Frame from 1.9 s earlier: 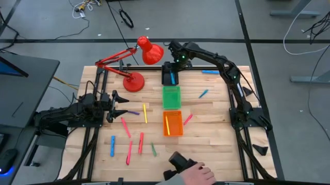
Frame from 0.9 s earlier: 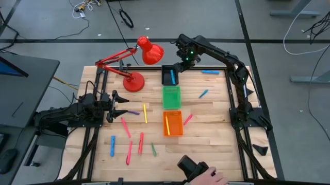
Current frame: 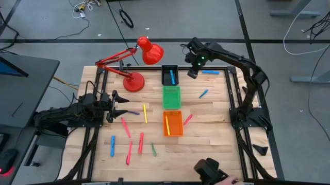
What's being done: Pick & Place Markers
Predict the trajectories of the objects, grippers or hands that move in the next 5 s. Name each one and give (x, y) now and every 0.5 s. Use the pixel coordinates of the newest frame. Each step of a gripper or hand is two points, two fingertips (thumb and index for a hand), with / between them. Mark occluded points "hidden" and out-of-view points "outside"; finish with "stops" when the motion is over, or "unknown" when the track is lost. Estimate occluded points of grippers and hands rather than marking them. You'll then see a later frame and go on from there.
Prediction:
hand on the right: (235, 184)/(243, 184) (247, 184)/(257, 184) (249, 184)/(259, 183) (248, 184)/(258, 183) (247, 184)/(257, 181) (244, 184)/(253, 177) (245, 184)/(254, 174) (243, 182)/(252, 172) (241, 181)/(249, 171) (242, 182)/(250, 171) (246, 184)/(255, 176)
robot's right gripper: (190, 73)/(192, 69) (204, 75)/(206, 71) (208, 72)/(210, 67) (209, 71)/(210, 68) (209, 76)/(210, 73) (209, 77)/(210, 74) (209, 75)/(211, 72) (208, 74)/(210, 71) (208, 77)/(210, 75) (209, 79)/(210, 78) (211, 75)/(212, 74)

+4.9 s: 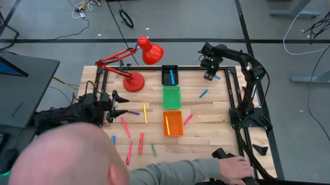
thick blue marker: (212, 75) (215, 73) (213, 75) (211, 77) (206, 80) (198, 86) (192, 89) hidden (179, 92) (173, 82) (169, 74)
hand on the right: (244, 184)/(254, 175) (252, 184)/(262, 182) outside outside outside outside outside outside outside (188, 172)/(183, 178) (185, 157)/(180, 163)
robot's right gripper: (211, 76)/(211, 75) (214, 74)/(214, 73) (216, 76)/(216, 75) (213, 77)/(213, 76) (207, 82)/(206, 81) (198, 86)/(197, 85) (190, 90)/(189, 89) (184, 94)/(183, 94) (177, 93)/(176, 93) (172, 81)/(171, 81) (169, 74)/(168, 74)

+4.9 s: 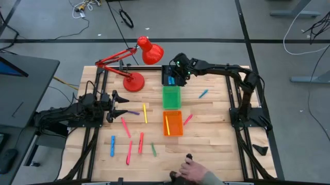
hand on the right: (186, 159)/(181, 165) (183, 149)/(178, 155) (182, 149)/(178, 155) (184, 150)/(179, 156) (185, 150)/(179, 155) (192, 155)/(185, 159) (202, 163)/(195, 167) (213, 171)/(204, 174) outside outside outside
robot's right gripper: (170, 76)/(169, 75) (165, 67)/(164, 67) (168, 72)/(167, 72) (169, 75)/(168, 74) (169, 74)/(167, 73) (171, 72)/(168, 71) (176, 72)/(172, 70) (178, 78)/(175, 75) (177, 86)/(176, 81) (175, 91)/(176, 87) (186, 103)/(186, 99)

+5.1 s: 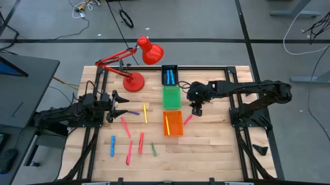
robot's right gripper: (189, 106)/(189, 101) (200, 110)/(201, 106) (202, 105)/(201, 100) (203, 95)/(201, 91) (202, 93)/(203, 89) (199, 90)/(203, 90) (200, 88)/(204, 90) (201, 91)/(204, 93) (201, 95)/(203, 96) stops

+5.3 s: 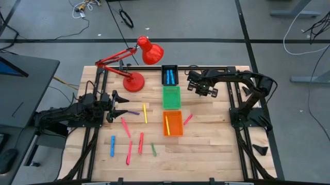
robot's right gripper: (199, 94)/(200, 94) (198, 93)/(199, 93) (198, 91)/(199, 91) (192, 96)/(193, 96) (181, 95)/(182, 95) (177, 95)/(178, 95) (173, 100)/(174, 100) (173, 102)/(174, 102) (172, 101)/(175, 101) (171, 100)/(175, 99) (173, 98)/(178, 98)

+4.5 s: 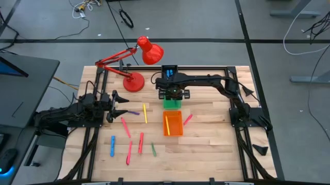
short pink pen: (188, 119) (188, 119) (188, 119) (188, 119) (188, 119) (188, 119) (188, 119) (188, 119) (192, 117) (196, 115) (199, 113)
robot's right gripper: (171, 100)/(175, 99) (173, 98)/(178, 98) (181, 104)/(186, 105) (185, 112)/(189, 114) (185, 116)/(189, 118) (187, 117)/(191, 119) (187, 117)/(191, 119) (186, 118)/(190, 120) (189, 119)/(190, 119) (195, 115)/(197, 115) (199, 111)/(200, 111)

